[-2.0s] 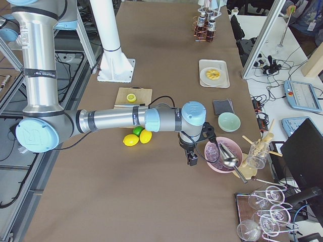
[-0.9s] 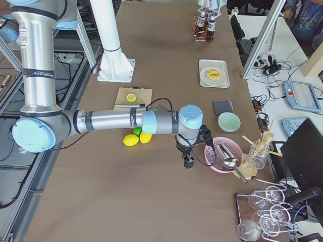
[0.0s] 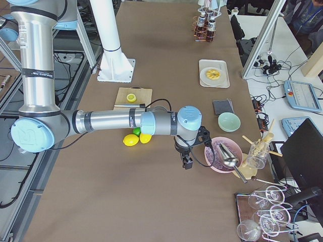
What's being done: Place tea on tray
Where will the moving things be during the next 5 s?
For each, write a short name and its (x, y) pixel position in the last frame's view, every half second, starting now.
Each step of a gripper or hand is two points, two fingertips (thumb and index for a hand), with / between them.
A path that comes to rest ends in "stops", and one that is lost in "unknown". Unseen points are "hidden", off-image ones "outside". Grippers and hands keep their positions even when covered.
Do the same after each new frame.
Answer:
hand on the left: outside (291, 17)/(287, 20) outside outside outside outside (292, 31)/(289, 36) (296, 31)/(293, 36) (303, 31)/(300, 36) outside outside
hand on the right: outside outside outside outside outside outside outside outside (303, 29)/(300, 32) (300, 30)/(296, 33) (296, 31)/(292, 34)
robot's left gripper: outside outside outside outside outside (193, 1)/(193, 5) (198, 7)/(198, 11) (202, 9)/(201, 14) (203, 11)/(202, 16) (203, 14)/(202, 17) (203, 15)/(203, 17)
robot's right gripper: (178, 150)/(185, 166) (178, 150)/(184, 166) (177, 149)/(184, 166) (178, 149)/(184, 166) (178, 148)/(184, 165) (177, 148)/(183, 164) (176, 147)/(182, 164) (175, 147)/(181, 164) (173, 146)/(180, 162) stops

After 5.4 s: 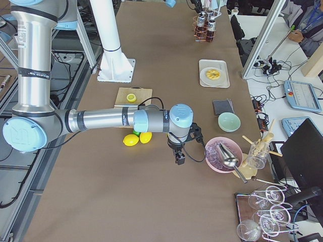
dark tea bottle with white label: (200, 25) (201, 25) (201, 24) (202, 20) (202, 15) (202, 11) (199, 11) (192, 20) (183, 37) (175, 52) (171, 56)
robot's left gripper: (203, 14)/(202, 17) (203, 14)/(203, 17) (204, 14)/(203, 17) (205, 13)/(205, 15) (209, 7)/(208, 9) outside/(207, 0) outside (201, 1)/(200, 2) (189, 19)/(189, 21) (179, 38)/(179, 41) (173, 46)/(173, 49)

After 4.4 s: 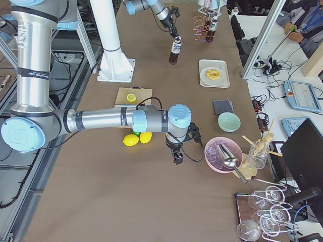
dark tea bottle with white label: (175, 51) (172, 56) (168, 60) (166, 63) (166, 63) (166, 63) (166, 63) (166, 63) (166, 63) (166, 62) (169, 58)
robot's left gripper: (180, 37)/(180, 39) (174, 46)/(174, 48) (171, 48)/(170, 51) (170, 47)/(169, 52) (172, 40)/(171, 46) (188, 22)/(186, 28) (197, 6)/(194, 12) outside/(194, 2) stops
robot's right gripper: (169, 145)/(175, 161) (169, 144)/(175, 161) (169, 139)/(176, 155) (171, 128)/(179, 143) (183, 96)/(189, 110) (183, 66)/(186, 78) (173, 47)/(172, 57) (166, 46)/(165, 54) (166, 47)/(165, 54) (167, 49)/(167, 55) (168, 48)/(168, 51)

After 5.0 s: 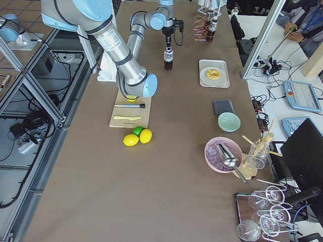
dark tea bottle with white label: (169, 58) (183, 56) (197, 54) (211, 51) (210, 53) (210, 54) stops
robot's left gripper: outside/(191, 2) outside/(190, 2) outside outside outside outside outside outside outside outside outside
robot's right gripper: (168, 49)/(168, 52) (182, 40)/(182, 43) (202, 36)/(203, 39) (213, 38)/(213, 41) (213, 40)/(213, 43) (212, 41)/(213, 44) (212, 41)/(213, 45) (213, 38)/(214, 43) (212, 42)/(214, 48) (207, 64)/(211, 72) (203, 99)/(211, 111)

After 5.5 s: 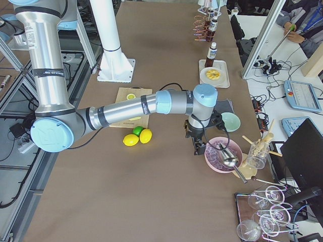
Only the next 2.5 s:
robot's right gripper: (189, 137)/(197, 153) (181, 151)/(187, 169) (180, 153)/(185, 171) (179, 152)/(184, 170) (177, 151)/(182, 169) (176, 151)/(182, 169)

